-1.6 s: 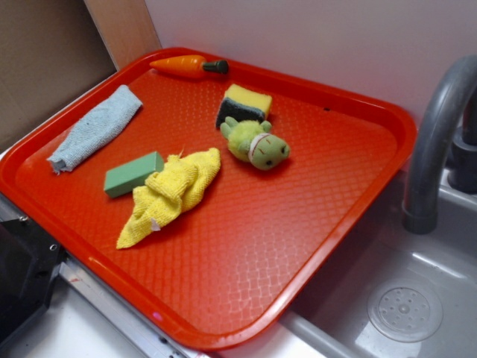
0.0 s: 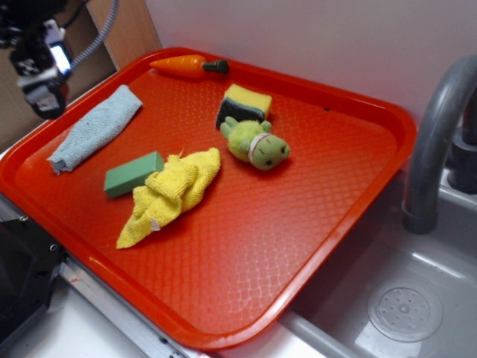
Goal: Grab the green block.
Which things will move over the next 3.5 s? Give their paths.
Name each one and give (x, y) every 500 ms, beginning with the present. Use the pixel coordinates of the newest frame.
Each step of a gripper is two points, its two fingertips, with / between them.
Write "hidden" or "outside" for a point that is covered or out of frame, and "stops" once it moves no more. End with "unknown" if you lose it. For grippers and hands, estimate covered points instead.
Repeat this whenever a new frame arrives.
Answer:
green block: (134, 175) (134, 175) (134, 175) (134, 175) (134, 176) (121, 147) (100, 97) (83, 58)
robot's right gripper: (75, 69)/(73, 98) (101, 99)/(101, 131) (115, 125)/(116, 161) (121, 147)/(123, 186) (125, 158)/(129, 198) (126, 164)/(131, 193) (111, 139)/(118, 167) (64, 43)/(76, 62)

